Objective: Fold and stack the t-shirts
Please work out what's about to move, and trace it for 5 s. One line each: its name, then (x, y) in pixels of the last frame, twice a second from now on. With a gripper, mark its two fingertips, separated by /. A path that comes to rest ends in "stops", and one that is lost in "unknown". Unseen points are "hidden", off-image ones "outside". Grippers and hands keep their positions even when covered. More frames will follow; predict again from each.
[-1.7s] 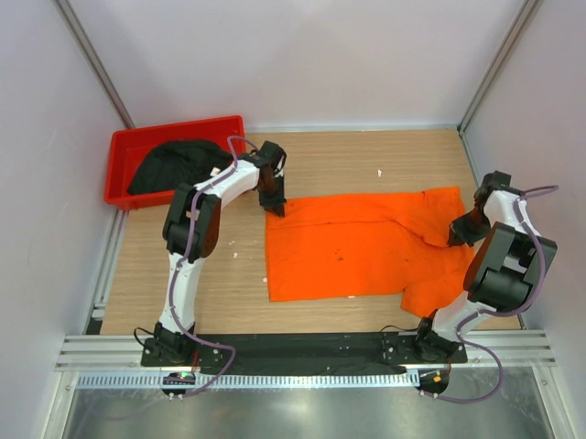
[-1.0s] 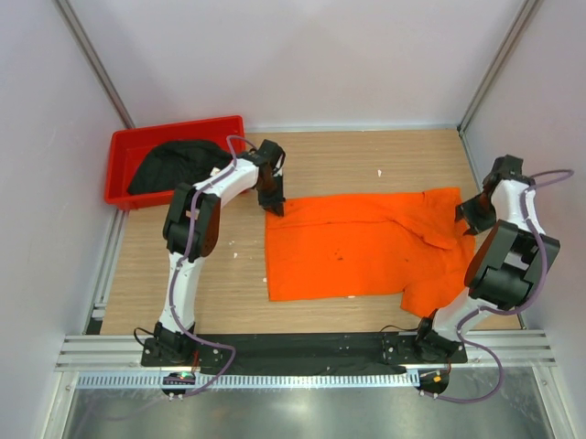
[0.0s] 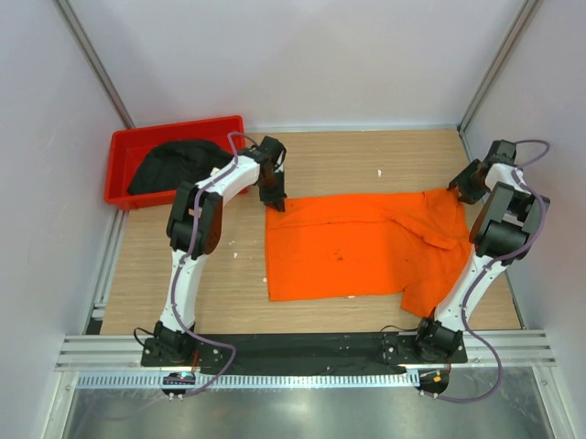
orange t-shirt: (375, 247) (372, 241) (370, 236) stops
robot's left gripper: (281, 210)/(284, 210) (280, 210)/(282, 210) (277, 202)/(281, 201) (271, 205)/(281, 204) (271, 231)/(278, 230) stops
robot's right gripper: (450, 190)/(459, 199) (463, 195)/(463, 195) (456, 173)/(461, 178) (447, 192)/(465, 204) (415, 224)/(420, 229) (417, 211)/(422, 215) (421, 168)/(430, 177) (407, 188)/(418, 198) (403, 189)/(413, 198) (398, 191)/(405, 199) (401, 189)/(403, 192)

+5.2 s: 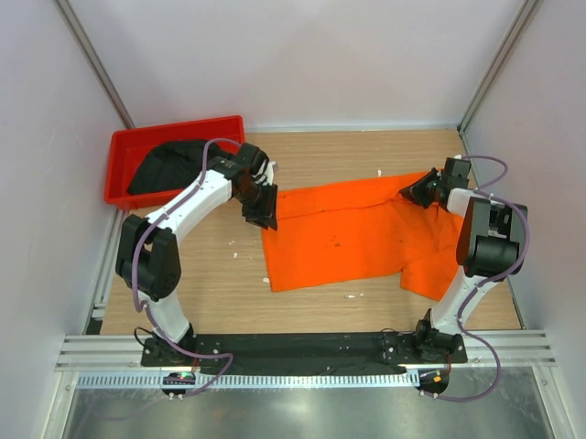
orange t-shirt: (369, 232) (369, 232) (369, 232) (369, 232) (369, 232) (370, 228) (373, 221) stops
robot's left gripper: (269, 228)/(276, 228) (270, 229)/(277, 229) (269, 230)/(278, 230) (255, 211)/(271, 212) (266, 202)/(277, 202) (276, 203)/(285, 203) (275, 195)/(286, 194) (287, 186)/(302, 186) (288, 212)/(302, 213) stops
robot's right gripper: (401, 192)/(401, 192) (404, 207)/(404, 207) (400, 218)/(403, 230) (437, 200)/(444, 208) (449, 182)/(449, 182) (443, 178)/(443, 178) (447, 165)/(447, 165) (458, 157)/(469, 166) (404, 200)/(410, 204) (401, 205)/(408, 208) (396, 201)/(404, 206)

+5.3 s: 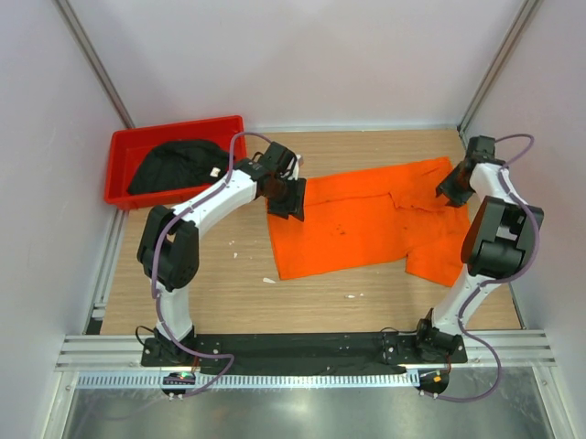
orange t-shirt: (373, 220) (373, 220) (373, 220) (373, 220) (373, 220) (373, 220) (373, 217) (374, 214) (374, 214) (374, 214) (371, 206)
robot's left gripper: (290, 218)/(303, 219) (291, 218)/(304, 219) (291, 217)/(304, 218) (291, 215)/(305, 216) (285, 214)/(301, 216) (284, 206)/(299, 208) (281, 194)/(295, 195) (287, 195)/(300, 196) (282, 177)/(296, 177) (285, 187)/(295, 186) (285, 177)/(294, 175)
robot's right gripper: (437, 197)/(445, 203) (439, 207)/(444, 212) (440, 208)/(443, 211) (443, 213)/(443, 213) (437, 211)/(451, 222) (409, 173)/(425, 180) (404, 176)/(420, 182) (400, 167)/(416, 172) stops

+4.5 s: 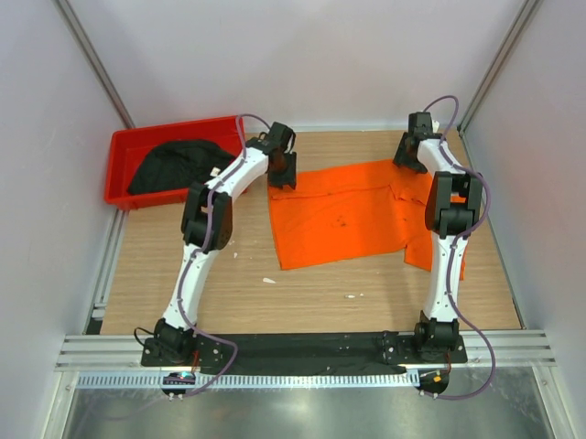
robot's left gripper: (285, 188)/(295, 188) (284, 176)/(294, 174) (280, 181)/(289, 179) (279, 181)/(288, 179) (277, 187)/(289, 186) (281, 186)/(294, 185) (263, 250)/(278, 249) (265, 258)/(276, 254) (272, 258)/(277, 256) (278, 256)/(278, 256) (279, 254)/(279, 254)
robot's right gripper: (399, 167)/(415, 172) (399, 163)/(414, 169) (397, 161)/(412, 167) (397, 163)/(412, 169) (396, 165)/(411, 171) (428, 171)/(445, 182) (430, 223)/(447, 236) (433, 223)/(449, 237) (432, 224)/(449, 237) (445, 234)/(459, 249) (454, 253)/(463, 263)

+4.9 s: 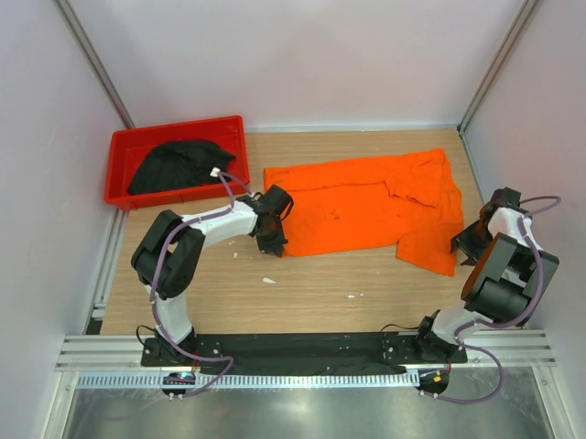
orange t-shirt: (369, 208) (369, 208) (369, 208) (368, 211) (366, 204) (363, 194) stops
robot's left gripper: (279, 254)/(279, 254) (278, 253)/(278, 253) (277, 253)/(277, 253) (268, 250)/(268, 250) (270, 226)/(270, 226) (265, 207)/(265, 207) (264, 196)/(264, 196) (264, 195)/(264, 195) (256, 194)/(266, 192) (311, 190)/(315, 190) (295, 203)/(297, 203)
robot's right gripper: (453, 253)/(462, 263) (453, 253)/(461, 261) (450, 258)/(450, 258) (454, 265)/(454, 265) (458, 204)/(458, 204) (446, 180)/(446, 180) (443, 169)/(443, 169) (440, 168)/(440, 168) (438, 162)/(443, 168) (399, 174)/(406, 179) (383, 192)/(383, 192)

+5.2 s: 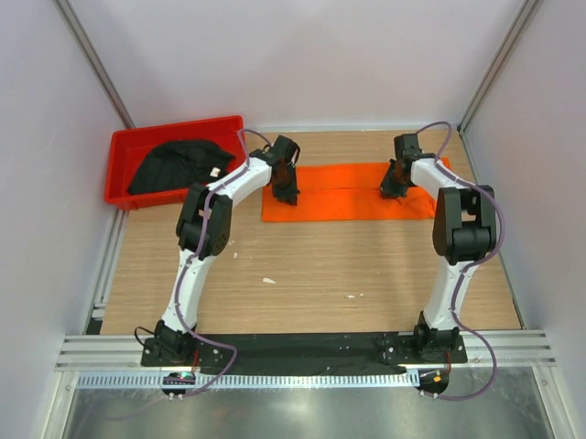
orange t-shirt: (363, 191) (360, 193) (358, 195) (354, 198) (348, 205) (343, 221) (343, 219) (343, 218) (339, 217) (340, 224) (346, 235)
robot's left gripper: (294, 204)/(296, 204) (293, 206)/(295, 206) (283, 205)/(293, 205) (281, 212)/(291, 214) (293, 241)/(303, 242) (345, 278)/(355, 277) (332, 239)/(342, 237) (309, 226)/(321, 226) (306, 227)/(321, 229) (313, 246)/(327, 249) (333, 280)/(346, 280)
robot's right gripper: (384, 196)/(384, 196) (384, 186)/(384, 186) (390, 170)/(406, 178) (398, 179)/(419, 197) (387, 187)/(409, 202) (361, 174)/(387, 178) (363, 154)/(390, 158) (360, 161)/(382, 164) (337, 157)/(361, 159) (367, 128)/(395, 133) (345, 154)/(368, 155)

